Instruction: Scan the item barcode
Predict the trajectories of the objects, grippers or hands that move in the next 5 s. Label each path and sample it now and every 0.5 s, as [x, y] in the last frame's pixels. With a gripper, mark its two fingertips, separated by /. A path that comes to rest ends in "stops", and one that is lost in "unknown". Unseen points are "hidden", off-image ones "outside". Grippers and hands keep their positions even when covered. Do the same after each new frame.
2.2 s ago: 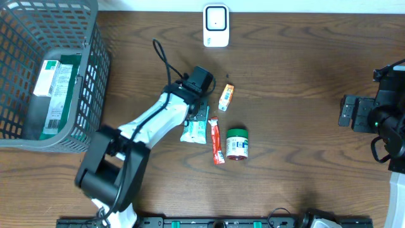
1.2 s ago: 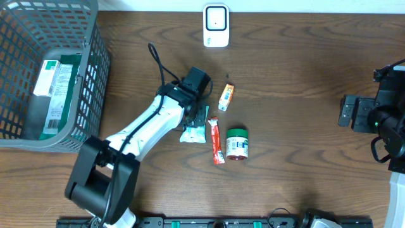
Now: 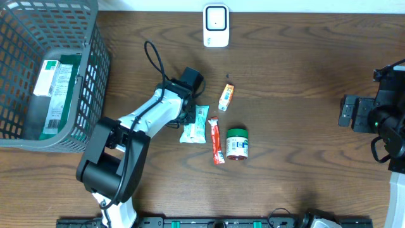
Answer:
white and green medicine box: [47, 78] [47, 78] [47, 78] [47, 78] [47, 78] hidden hidden hidden hidden [46, 67] [50, 80]
robot's left gripper: [176, 119]/[181, 119] [184, 125]/[190, 125] [107, 33]/[134, 28] [10, 47]/[41, 27] [34, 52]/[63, 40] [43, 68]/[67, 63] [41, 77]/[62, 72] [48, 74]/[53, 73] [34, 76]/[59, 67] [40, 86]/[60, 77] [39, 85]/[54, 75]

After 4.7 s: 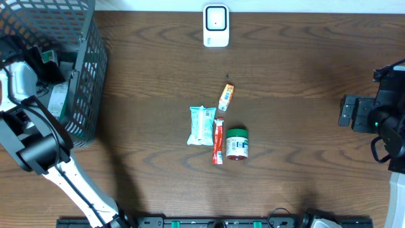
white and green medicine box: [46, 67] [52, 84] [53, 82] hidden [140, 50] [208, 71] [201, 82] [195, 77] [196, 84] [194, 88] [190, 89]
robot's left gripper: [45, 85]/[60, 78] [48, 92]/[63, 81] [51, 88]/[65, 78] [9, 57]/[29, 45] [136, 54]/[145, 54] [192, 68]/[198, 68] [189, 81]/[198, 79] [180, 72]/[188, 70] [182, 84]/[190, 83] [176, 87]/[187, 85] [165, 88]/[183, 88]

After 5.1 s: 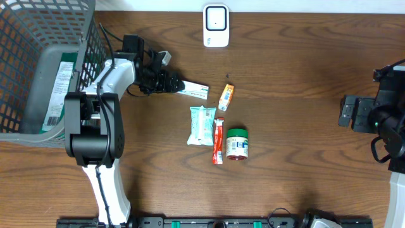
large green 3M pouch: [65, 95] [65, 95] [65, 95] [65, 95] [66, 94] [66, 94] [78, 90] [108, 82] [138, 74] [140, 107] [149, 117]
robot's left gripper: [164, 88]/[183, 87] [126, 29]/[156, 30] outside/[16, 51] [45, 106]/[69, 89] [59, 109]/[79, 98] [45, 96]/[71, 83] [78, 100]/[81, 99] [27, 48]/[28, 47] [92, 62]/[95, 61] [130, 115]/[131, 115] [133, 122]/[134, 122]

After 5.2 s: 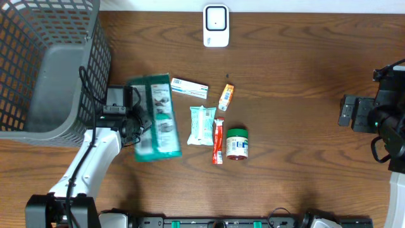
robot's left gripper: [140, 126]/[145, 122] [125, 115]/[144, 103] [101, 104]/[133, 94] stops
robot's right gripper: [343, 101]/[387, 105] [343, 101]/[387, 105] [343, 101]/[387, 105] [343, 101]/[387, 105] [343, 101]/[387, 105] [343, 101]/[387, 105] [331, 98]/[372, 102] [314, 116]/[317, 116] [248, 110]/[279, 107] [229, 134]/[260, 133] [229, 135]/[256, 139]

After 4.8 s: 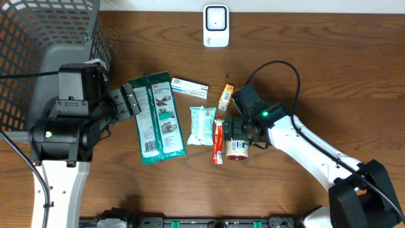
jar with green lid: [237, 144] [237, 144] [237, 130] [238, 117] [238, 103] [237, 103] [239, 105] [239, 107] [248, 110] [259, 116] [258, 125]
robot's right gripper: [227, 132]/[256, 133] [229, 132]/[251, 135] [227, 134]/[247, 139] [233, 125]/[250, 126] [237, 120]/[262, 118] [239, 92]/[258, 111] [247, 89]/[260, 113] [243, 95]/[251, 111] [247, 92]/[259, 105] [252, 100]/[271, 101] [248, 117]/[278, 114]

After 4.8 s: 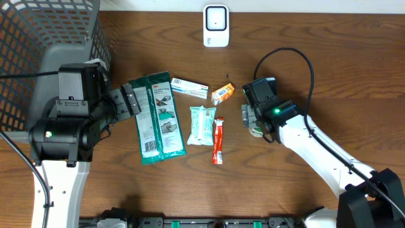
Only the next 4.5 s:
robot's right gripper: [250, 113]/[280, 110] [247, 105]/[279, 111] [248, 122]/[268, 143] [248, 108]/[262, 128] [253, 108]/[265, 122] [254, 120]/[272, 119] [252, 123]/[277, 111] [252, 121]/[273, 126] [250, 117]/[276, 130] [257, 119]/[274, 122]

